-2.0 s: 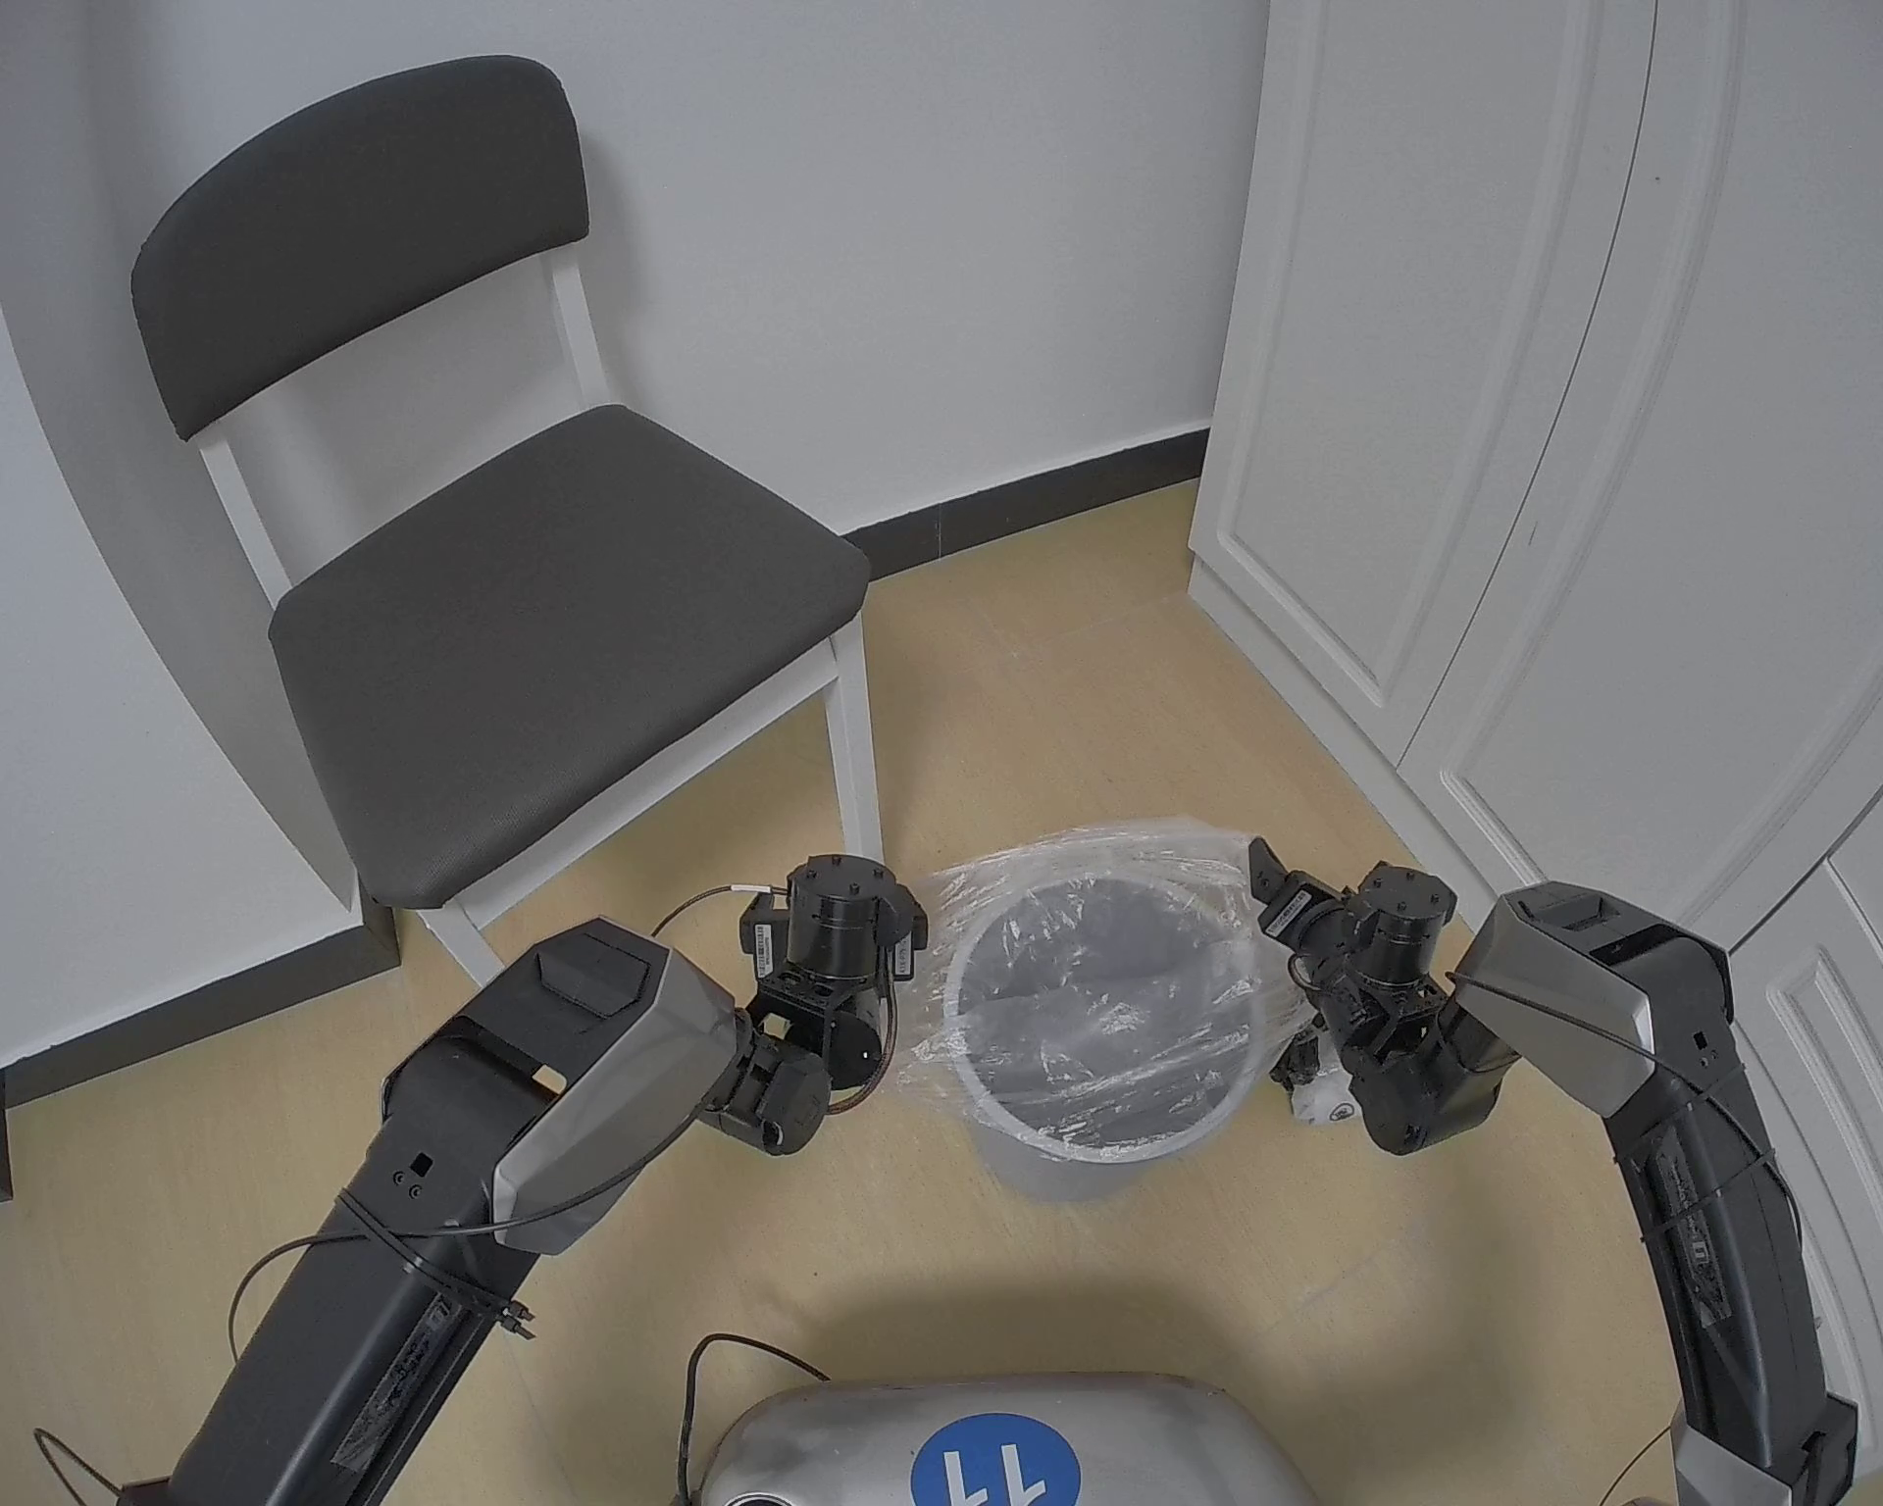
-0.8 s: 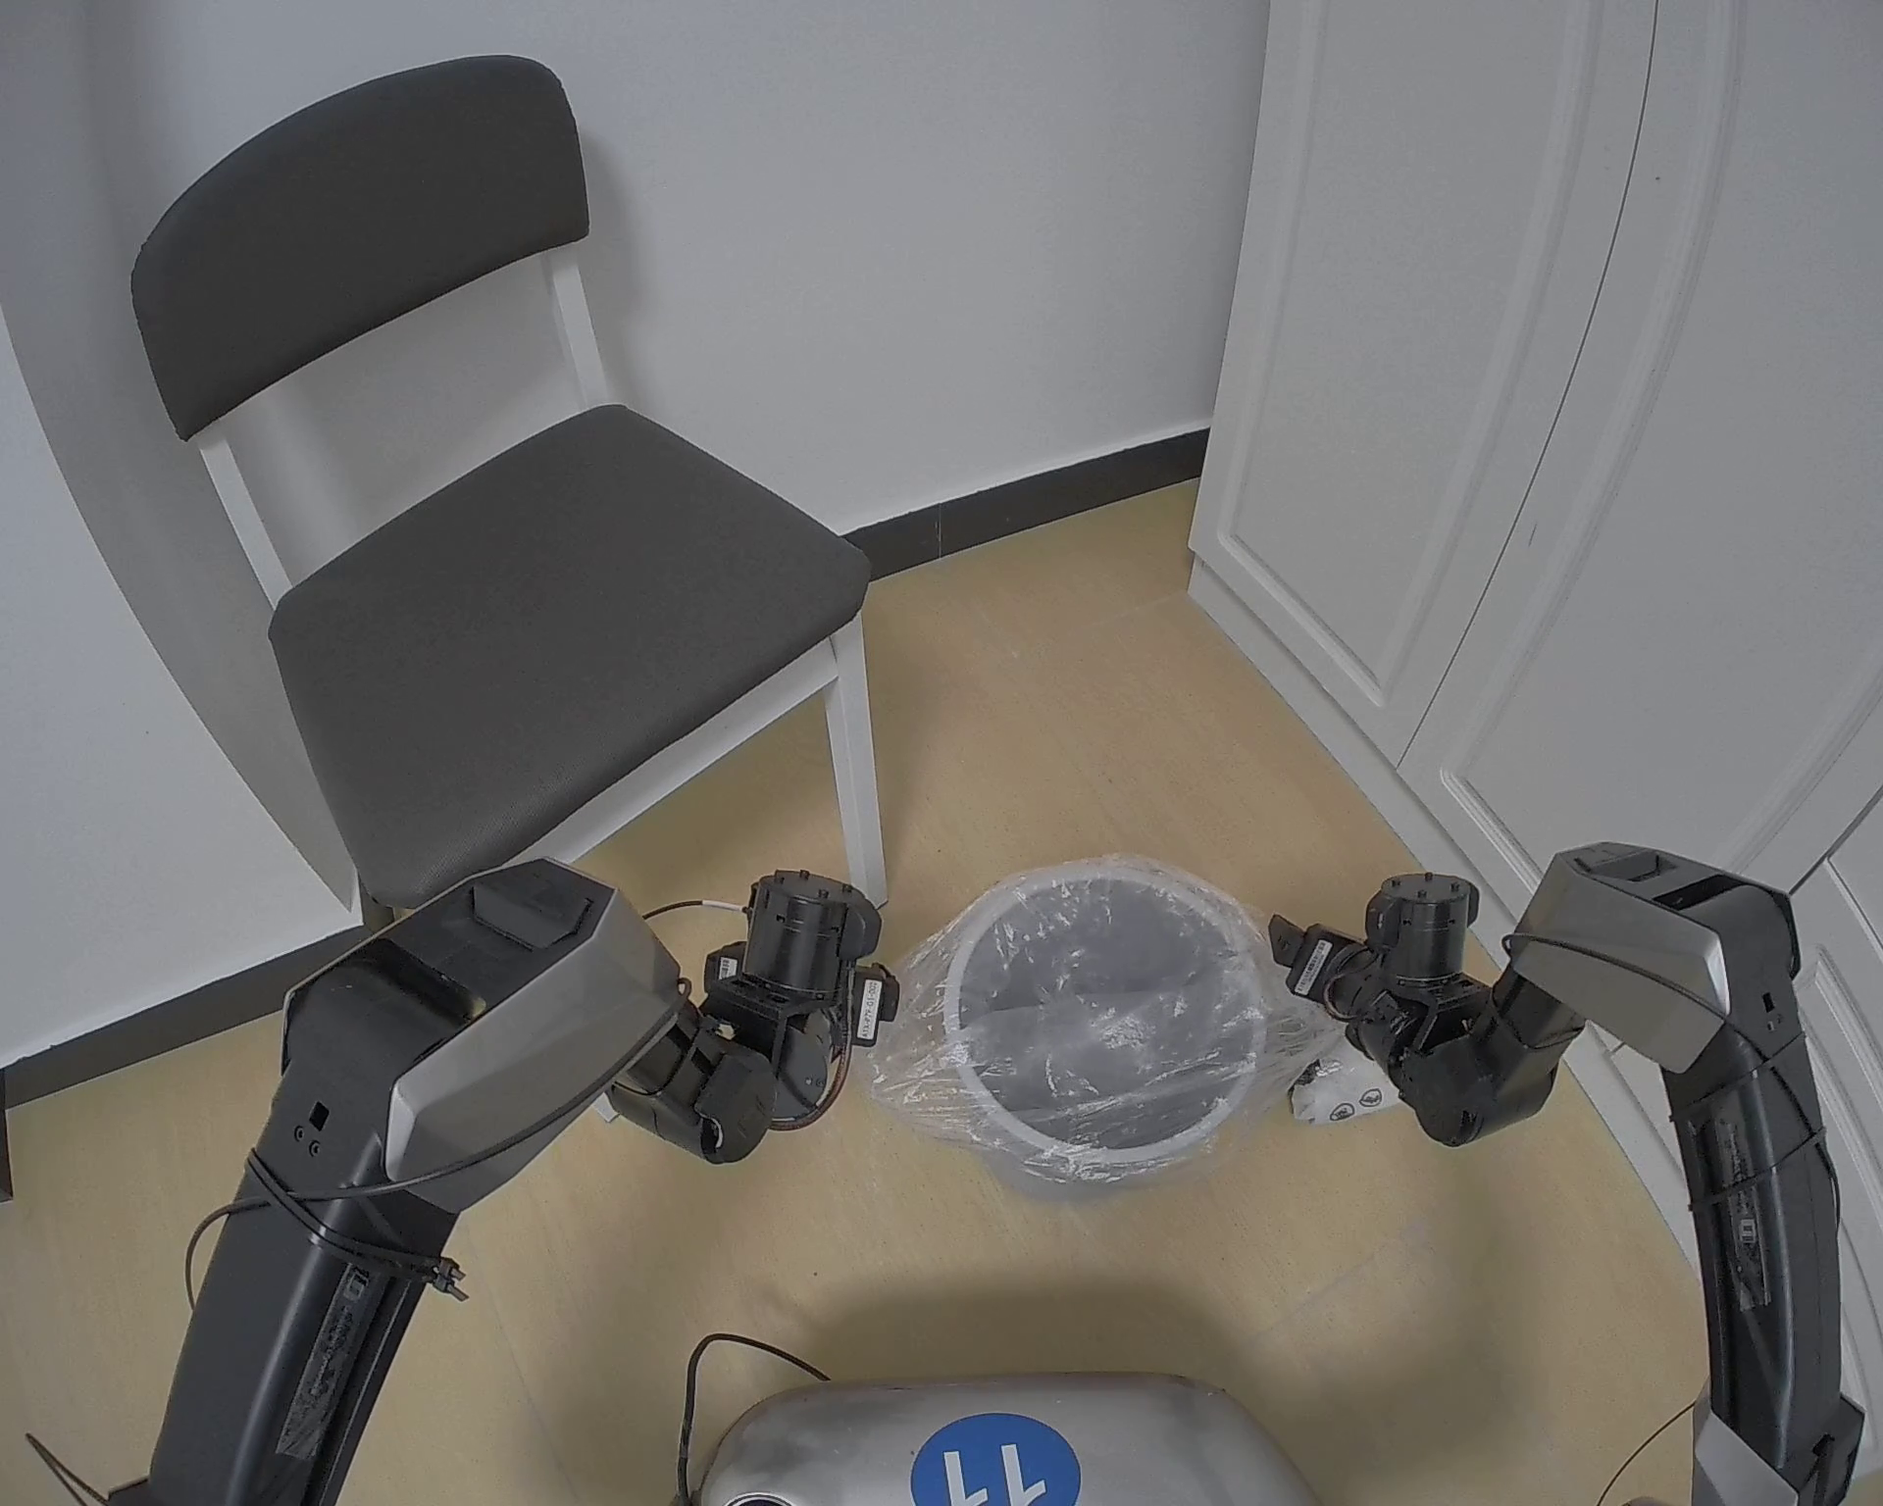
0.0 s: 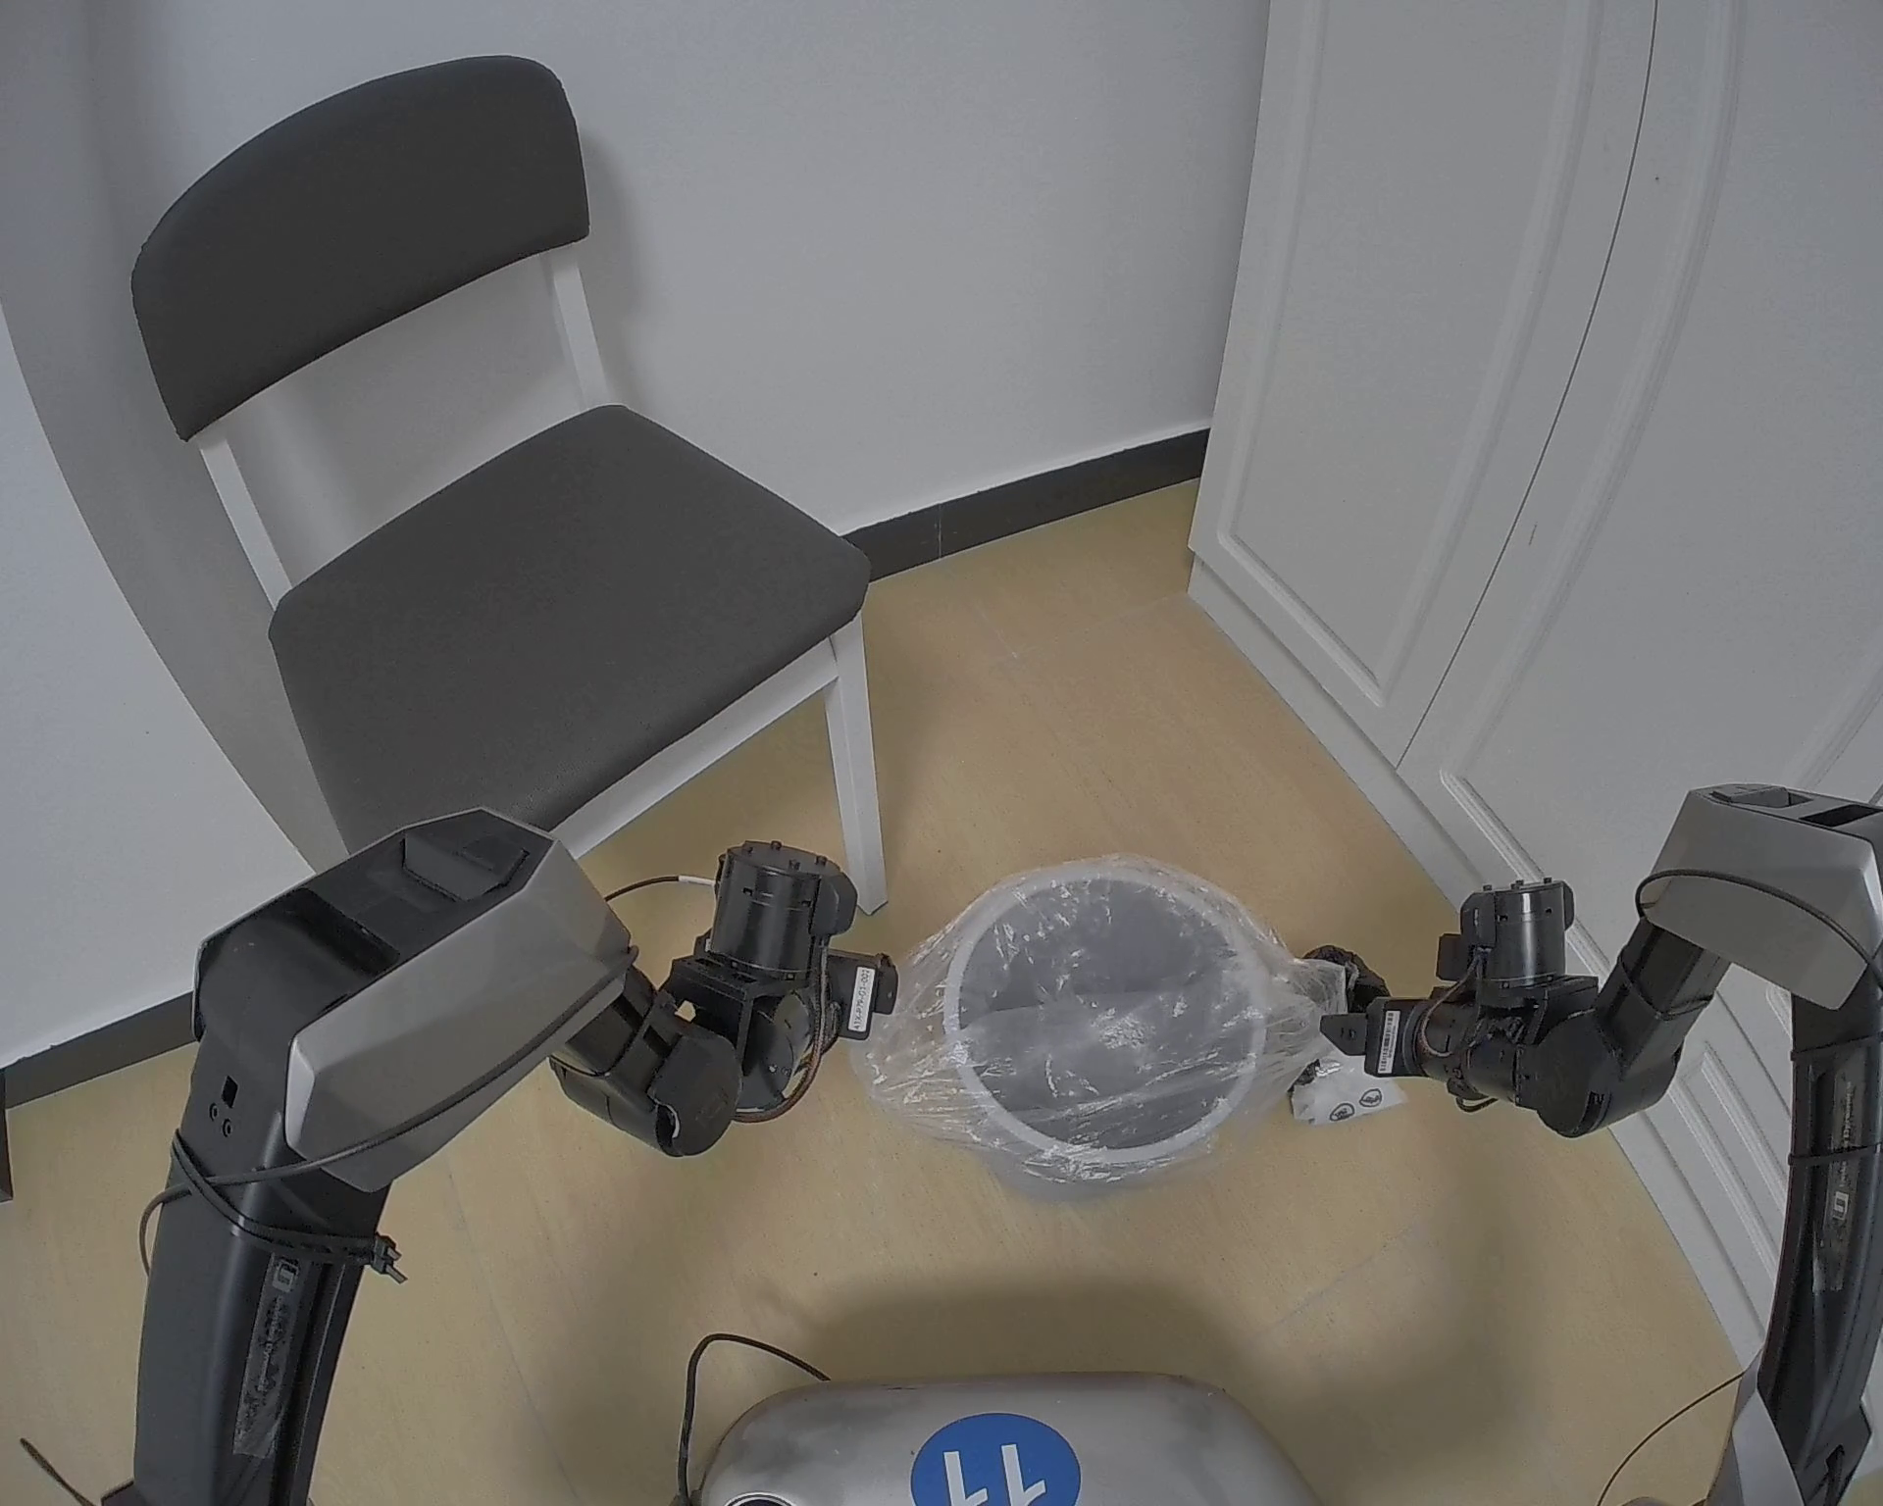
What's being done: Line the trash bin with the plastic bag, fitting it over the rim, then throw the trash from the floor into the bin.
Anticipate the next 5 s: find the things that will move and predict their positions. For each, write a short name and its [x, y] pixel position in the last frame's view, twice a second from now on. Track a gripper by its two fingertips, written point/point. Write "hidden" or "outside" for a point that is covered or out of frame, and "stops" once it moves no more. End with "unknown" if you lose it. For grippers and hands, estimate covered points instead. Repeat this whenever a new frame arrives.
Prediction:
robot's left gripper: [745, 937]/[876, 960] [743, 928]/[875, 951] [744, 928]/[876, 951] [757, 934]/[889, 959] [805, 964]/[942, 999] [920, 907]/[1065, 955] [926, 927]/[1057, 979] [866, 907]/[991, 942] [844, 911]/[969, 946] [840, 1007]/[967, 1067] [854, 1003]/[988, 1064]
robot's right gripper: [1330, 1022]/[1435, 1021] [1275, 976]/[1368, 989] [1279, 1021]/[1380, 1017] [1279, 1013]/[1384, 1001] [1317, 1057]/[1430, 1047] [1389, 1009]/[1506, 995] [1465, 978]/[1584, 945] [1469, 981]/[1587, 949] [1474, 982]/[1592, 949] [1481, 997]/[1598, 959] [1482, 999]/[1599, 961]

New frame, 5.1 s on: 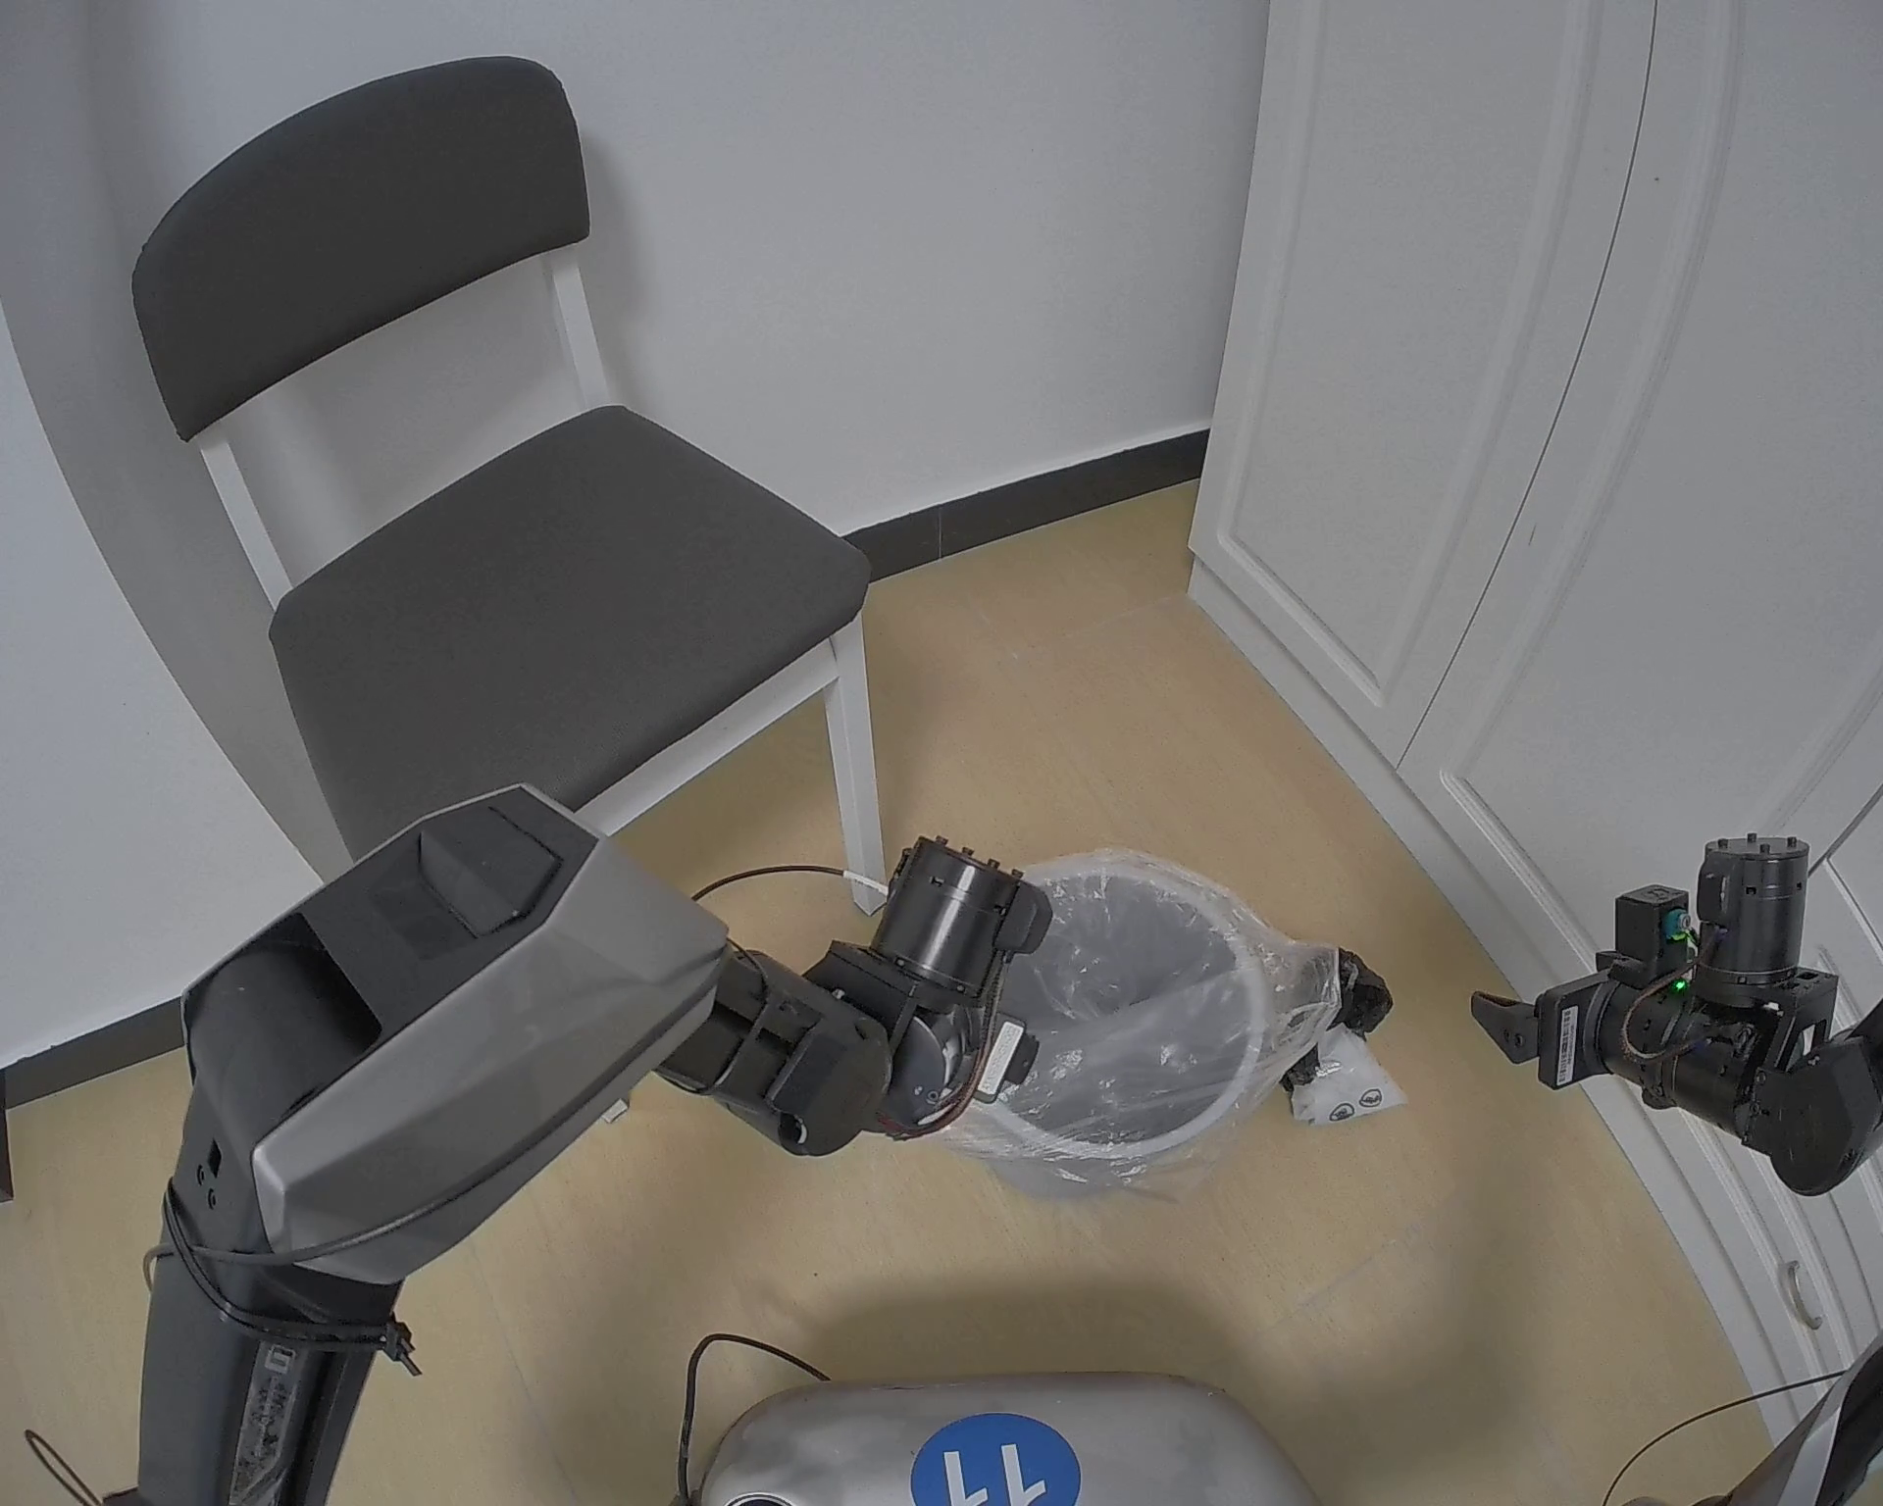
robot's left gripper: [869, 977]/[1005, 1034] [925, 965]/[1058, 1016] [940, 985]/[1066, 1040] [965, 1027]/[1092, 1083] [975, 1120]/[1104, 1184] [1004, 1054]/[1144, 1112] [998, 989]/[1122, 1049] [1019, 1041]/[1139, 1105] [1070, 1113]/[1195, 1178] [952, 986]/[1082, 1032] [902, 982]/[1027, 1031]

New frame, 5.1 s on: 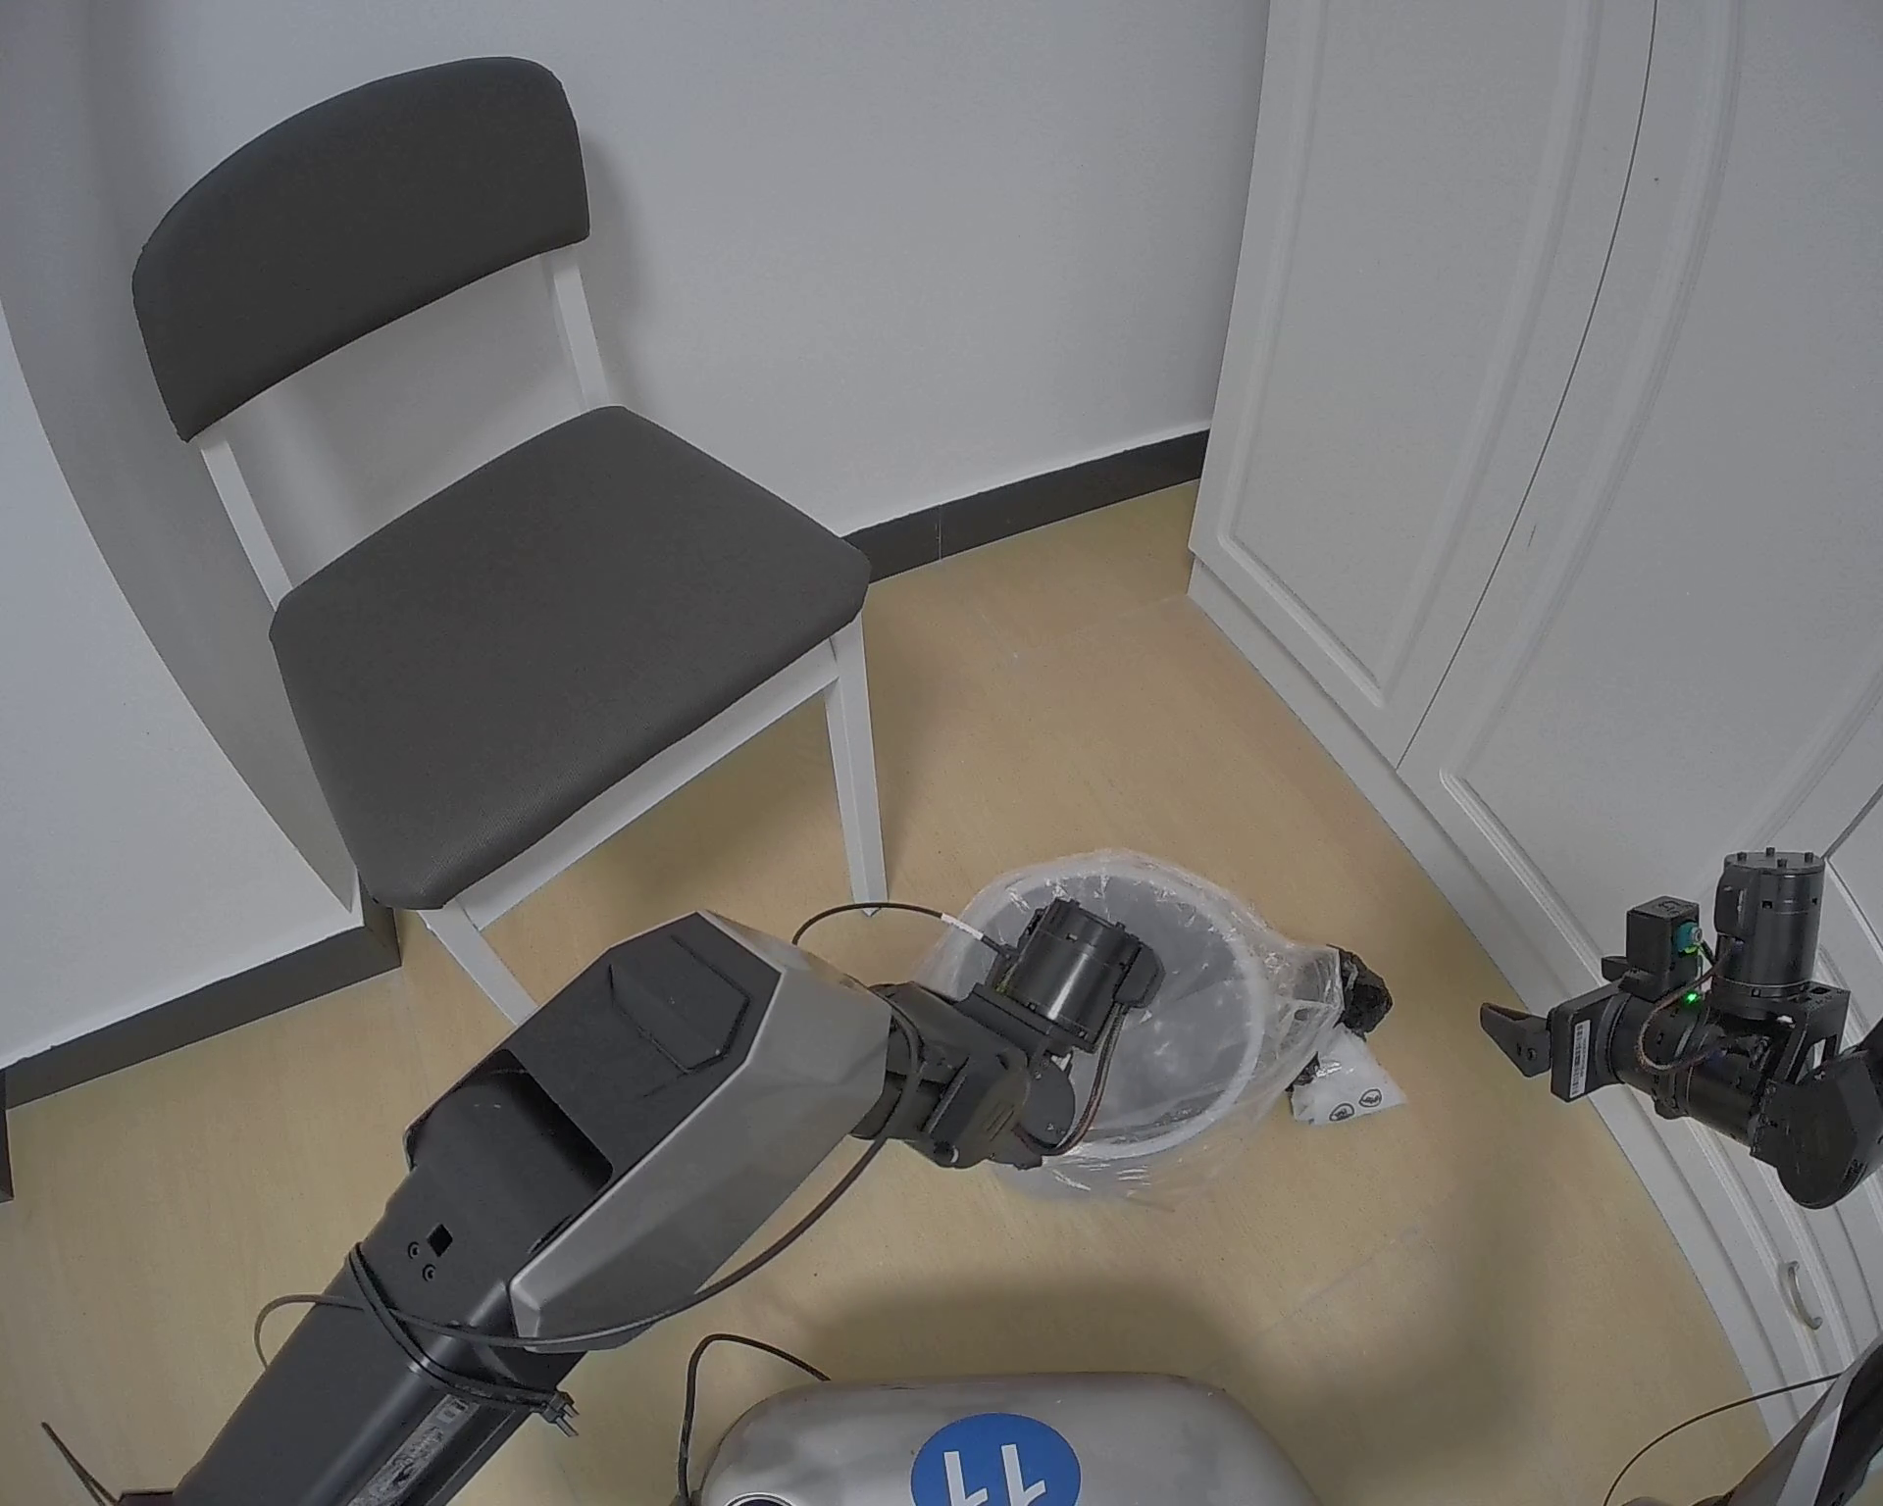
robot's left gripper: [892, 1000]/[1016, 1051] [851, 1027]/[983, 1073] [844, 1051]/[980, 1100] [849, 1111]/[982, 1168] [874, 1130]/[1011, 1185] [887, 1147]/[1030, 1200] [840, 1085]/[997, 1138] [802, 1034]/[963, 1086] [800, 1039]/[960, 1091] [808, 1054]/[967, 1108] [815, 1063]/[972, 1117]
robot's right gripper: [1490, 1010]/[1604, 966] [1489, 1016]/[1603, 971] [1484, 1032]/[1598, 983] [1479, 1024]/[1594, 976] [1302, 948]/[1429, 922] [1172, 904]/[1312, 880] [1102, 1000]/[1233, 969] [1136, 1080]/[1260, 1029] [1180, 1124]/[1307, 1060] [1158, 1166]/[1283, 1109] [1152, 1136]/[1281, 1085]

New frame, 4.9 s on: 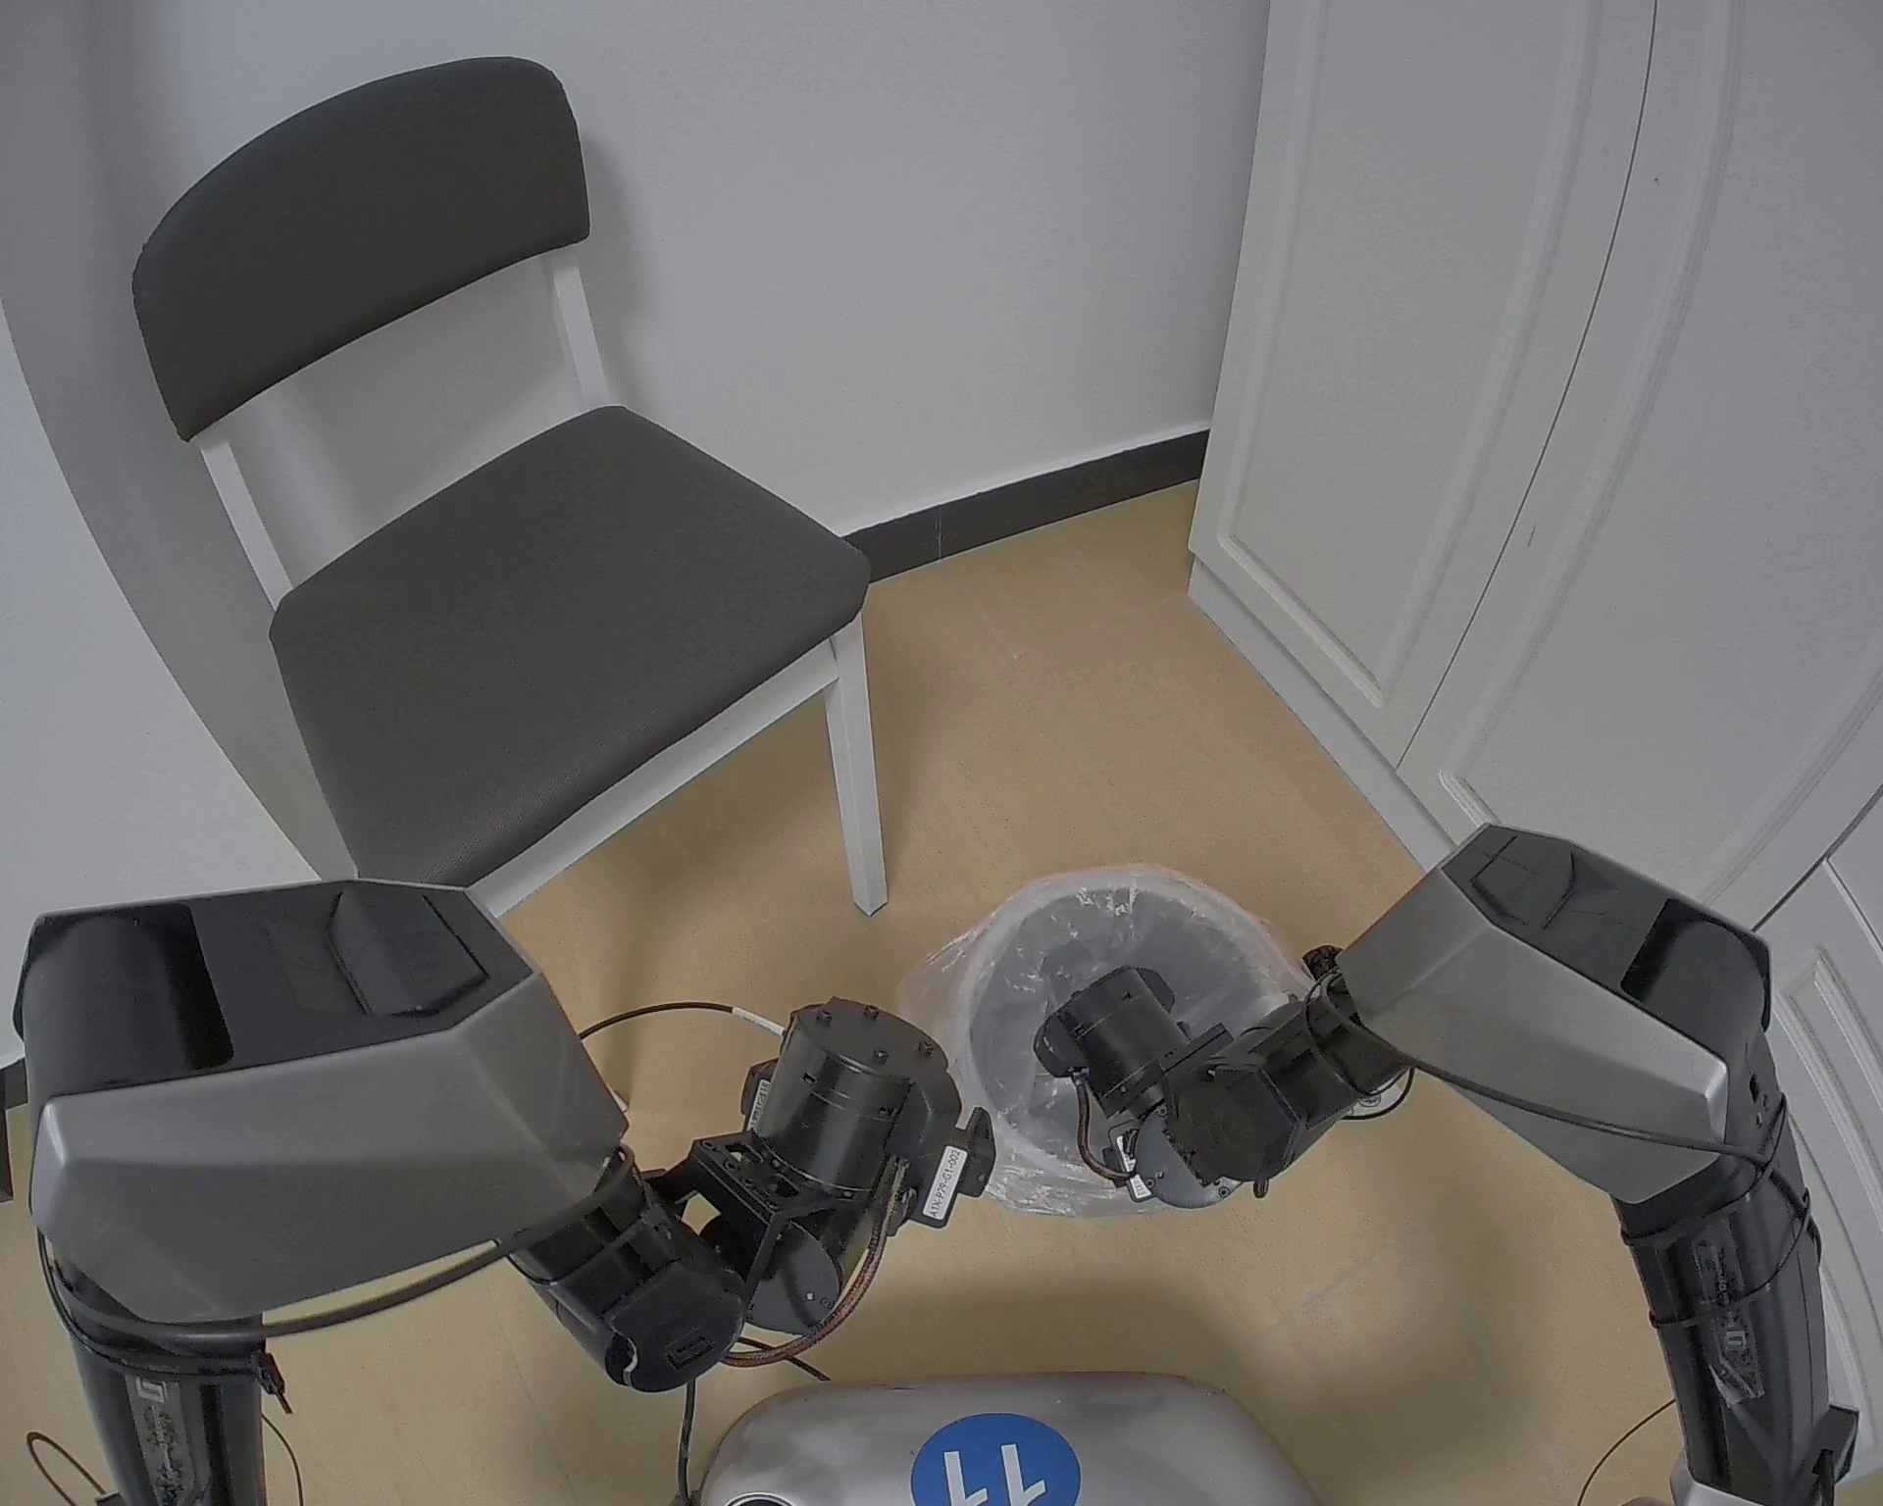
robot's left gripper: [815, 1061]/[973, 1115] [815, 1063]/[972, 1117] [817, 1064]/[974, 1118] [821, 1068]/[978, 1123] [821, 1069]/[978, 1123] [828, 1078]/[980, 1133] [811, 1014]/[944, 1070] [791, 998]/[916, 1048] [824, 935]/[942, 984] [819, 961]/[928, 1013] [802, 965]/[912, 1016]
robot's right gripper: [1148, 1149]/[1274, 1098] [1177, 1114]/[1309, 1064] [1205, 1118]/[1339, 1065] [1199, 1176]/[1327, 1121] [1171, 1159]/[1294, 1109] [1183, 1200]/[1308, 1144] [1181, 1224]/[1313, 1161] [1224, 1193]/[1364, 1130] [1363, 1085]/[1499, 1041] [1390, 1031]/[1513, 1010] [1320, 1020]/[1436, 1006]

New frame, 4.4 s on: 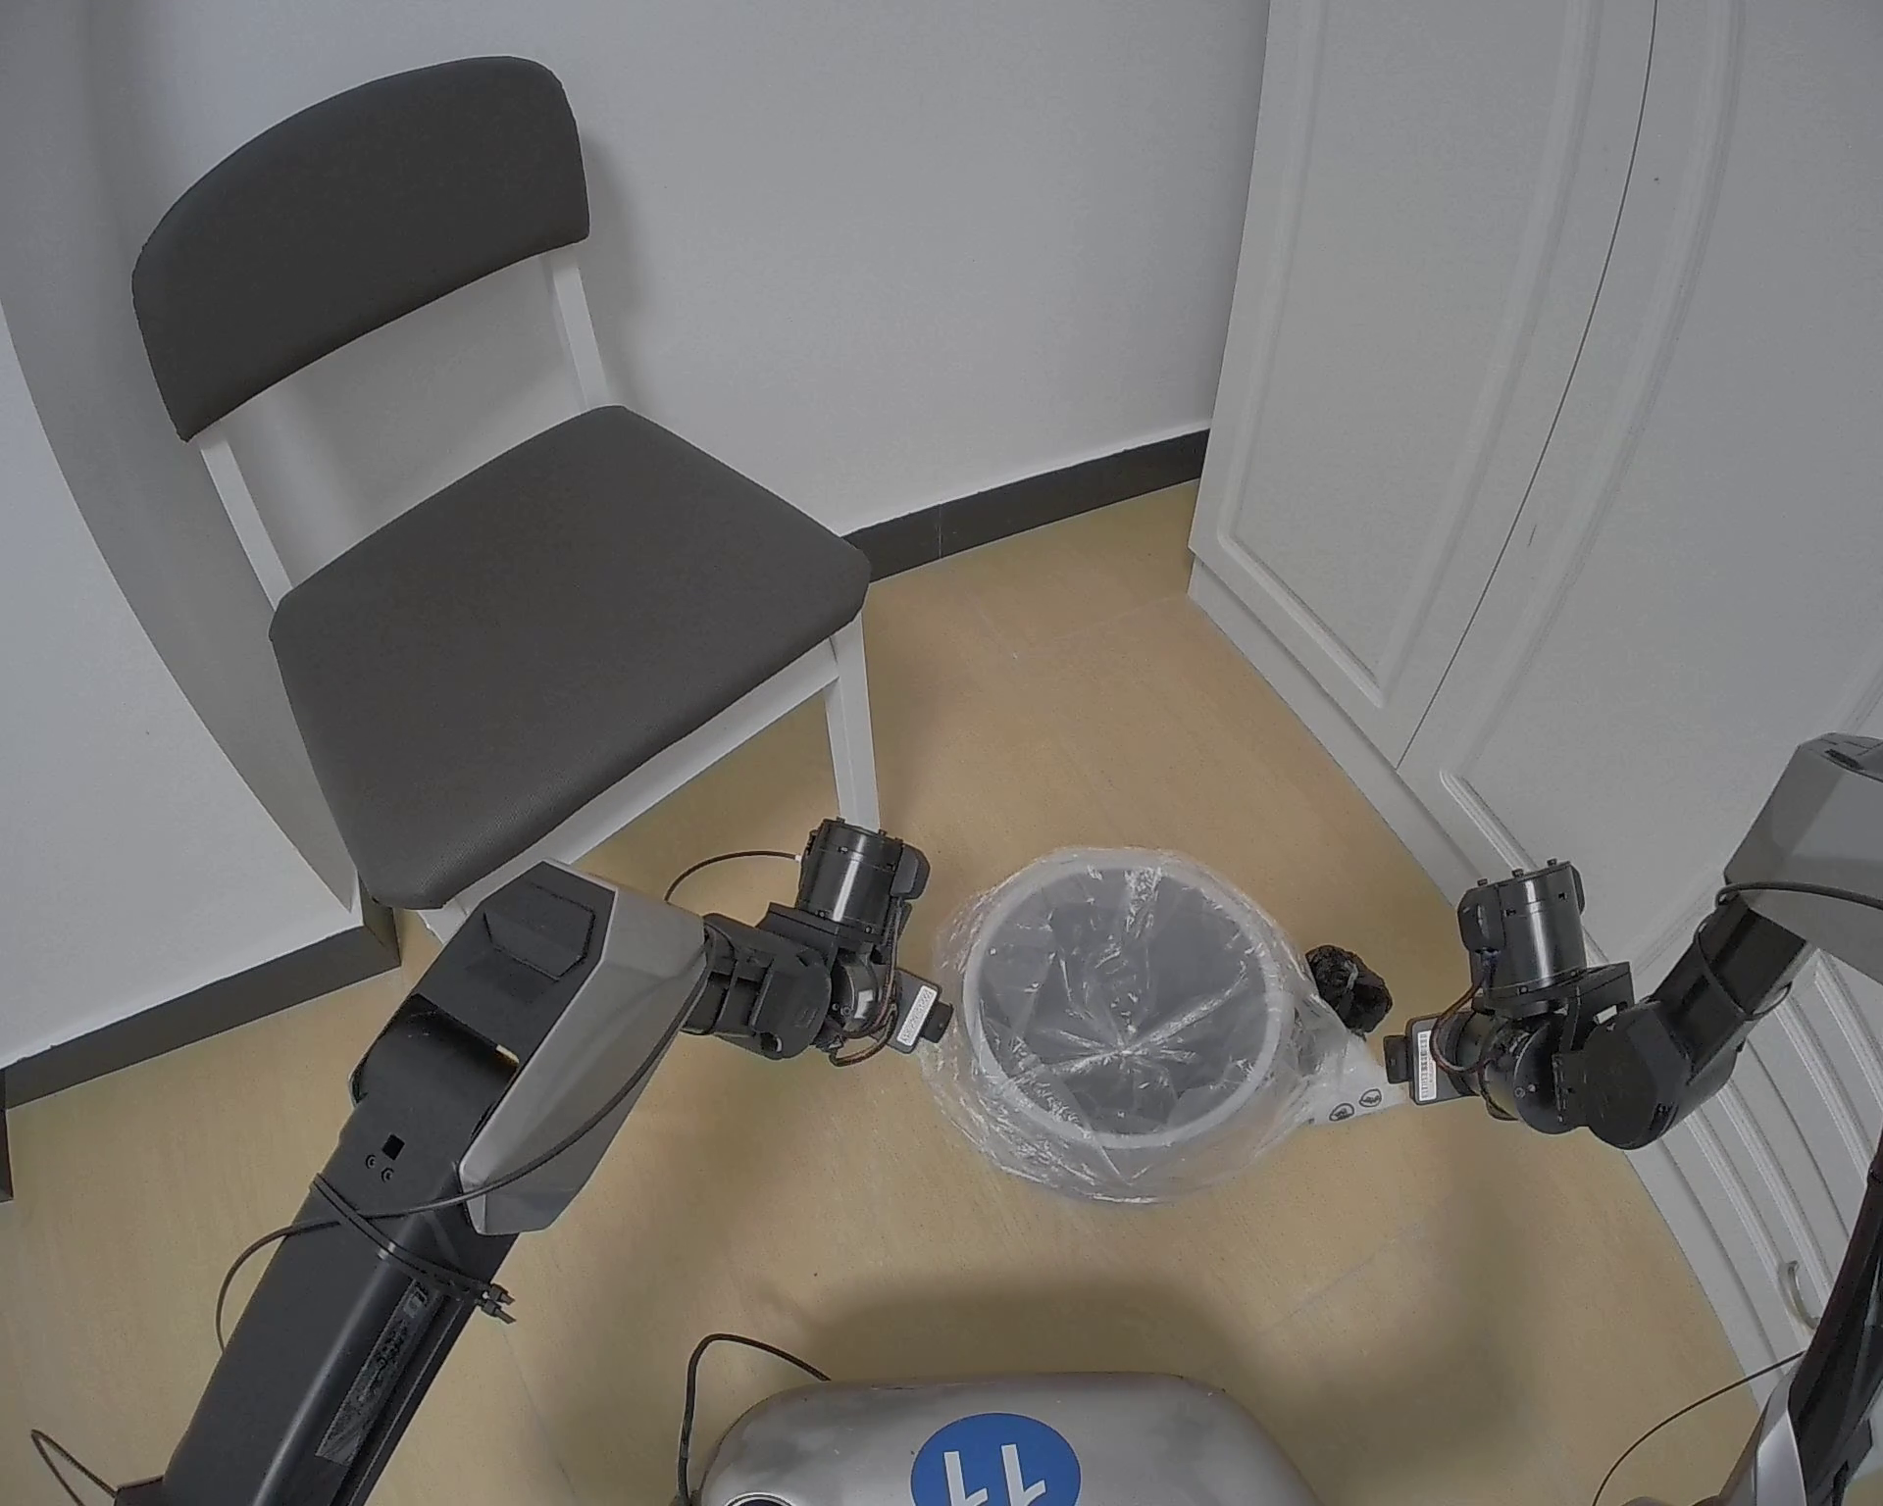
robot's left gripper: [824, 956]/[934, 1007] [805, 966]/[914, 1018] [796, 954]/[909, 1003] [775, 951]/[894, 1001] [816, 942]/[945, 1002] [854, 955]/[988, 1019] [827, 926]/[973, 988] [725, 851]/[879, 904] [682, 834]/[837, 883] [679, 835]/[834, 884] [688, 845]/[843, 896]
robot's right gripper: [1396, 1043]/[1522, 1017] [1336, 1022]/[1453, 1008] [1277, 1014]/[1388, 998] [1289, 1004]/[1391, 973] [1301, 1027]/[1404, 999] [1322, 981]/[1428, 1003] [1292, 880]/[1386, 933] [1241, 893]/[1341, 943] [1245, 945]/[1343, 987] [1249, 979]/[1345, 1010] [1281, 984]/[1381, 1015]

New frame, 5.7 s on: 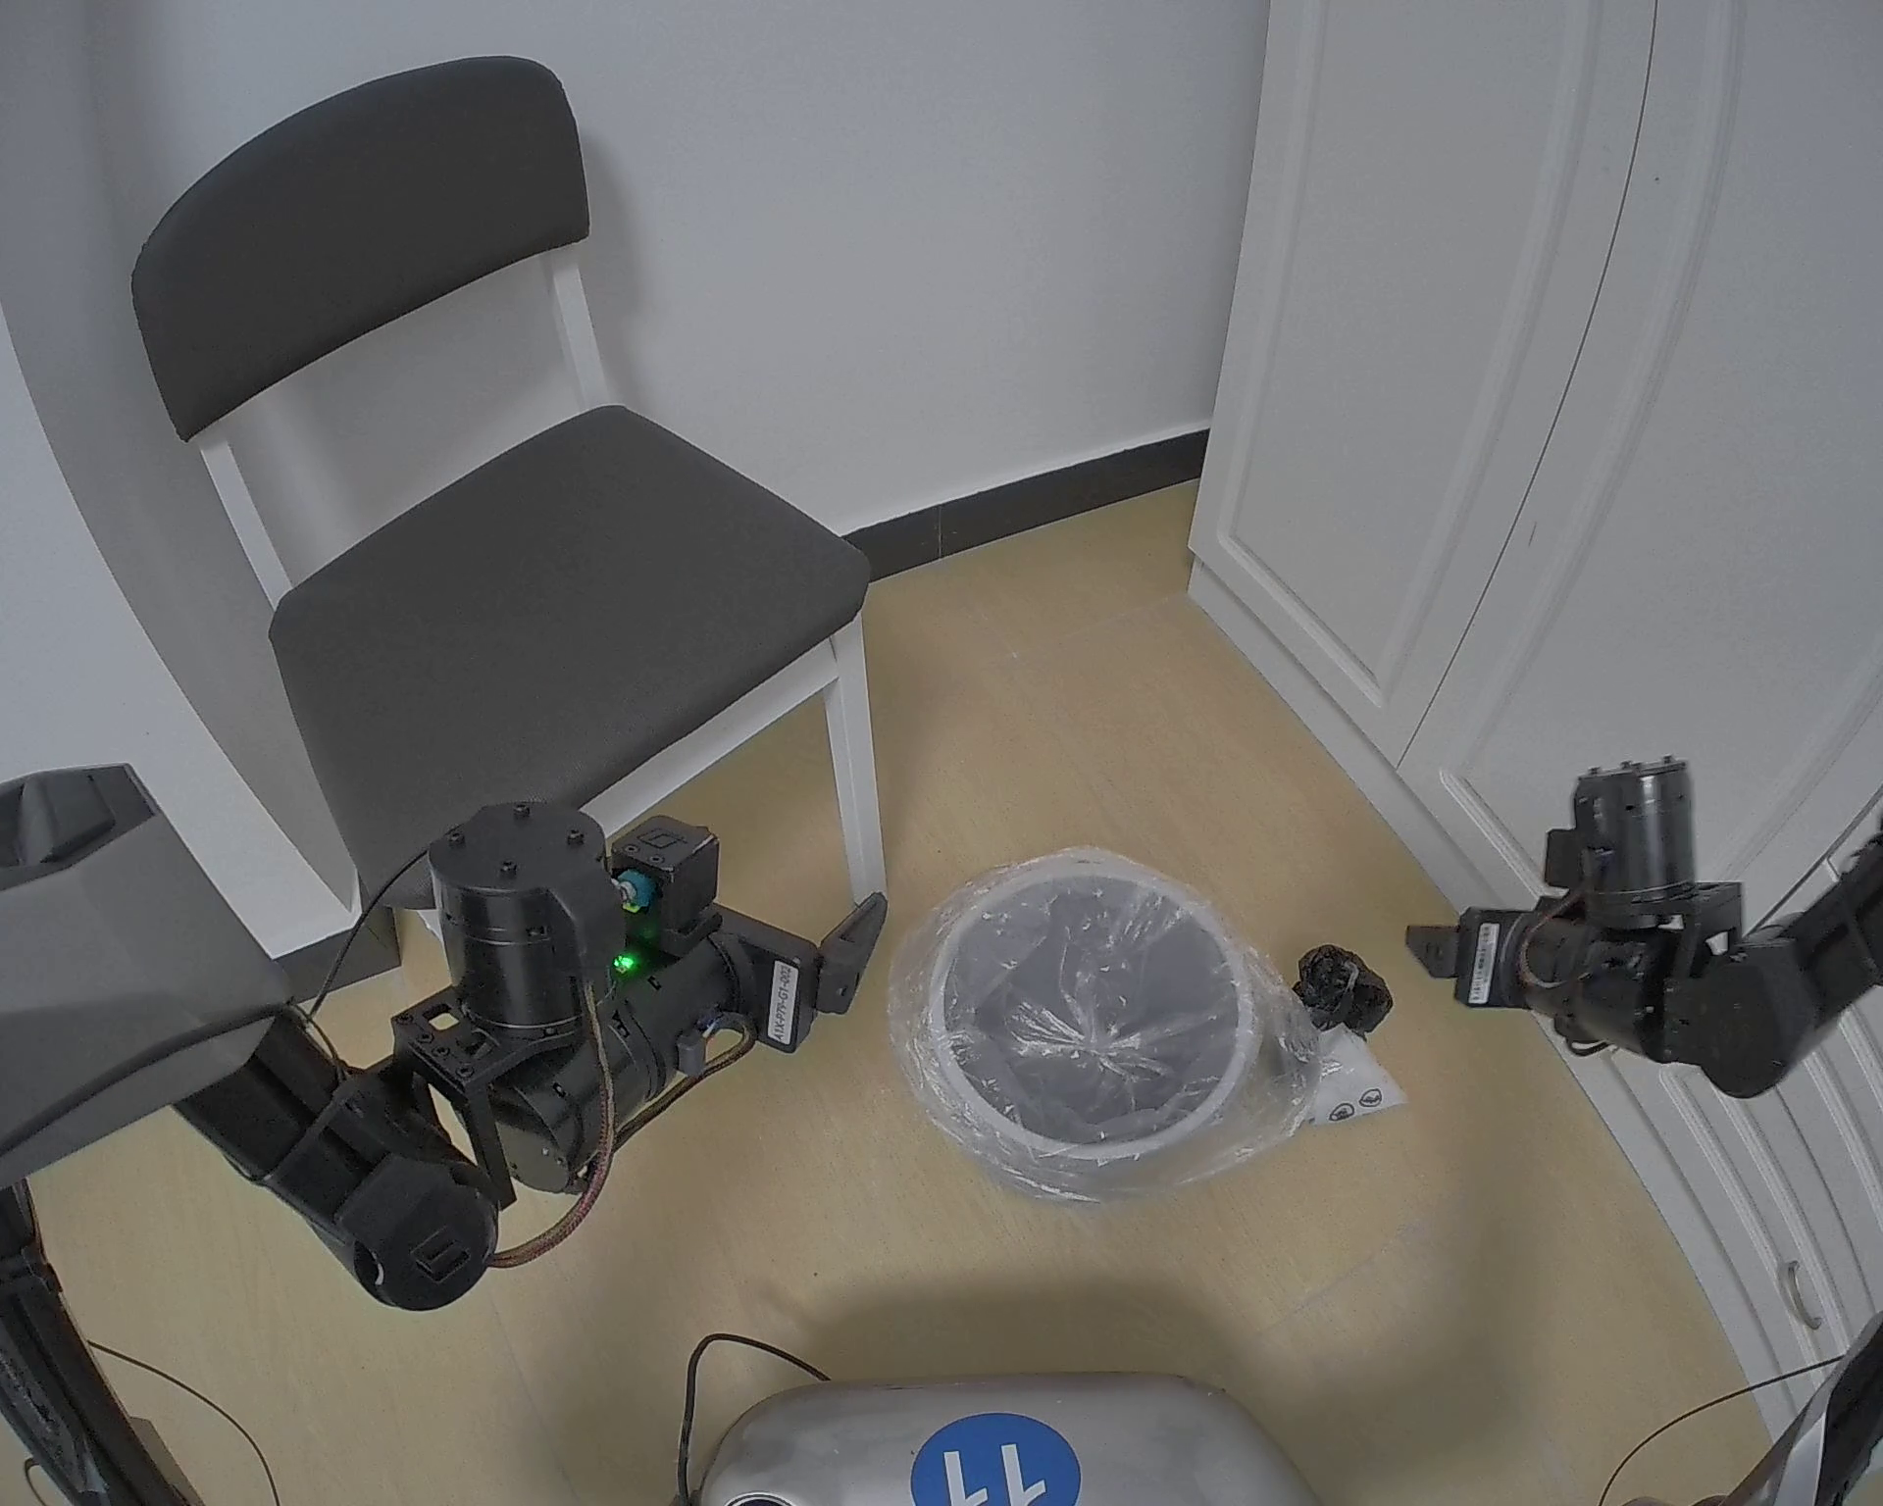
robot's left gripper: [704, 840]/[872, 902] [705, 833]/[881, 903] [687, 848]/[864, 901] [544, 852]/[721, 869] [455, 864]/[625, 874] [459, 900]/[626, 911] [454, 906]/[617, 914] [469, 922]/[632, 933] [479, 934]/[643, 947] stops
robot's right gripper: [1416, 936]/[1541, 940] [1584, 956]/[1704, 953] [1603, 1049]/[1709, 1038] [1576, 851]/[1677, 867] [1519, 929]/[1609, 948] [1414, 978]/[1501, 976] [1327, 999]/[1413, 992] [1303, 980]/[1386, 984] [1288, 954]/[1372, 967] [1292, 974]/[1377, 989] [1293, 970]/[1377, 985]

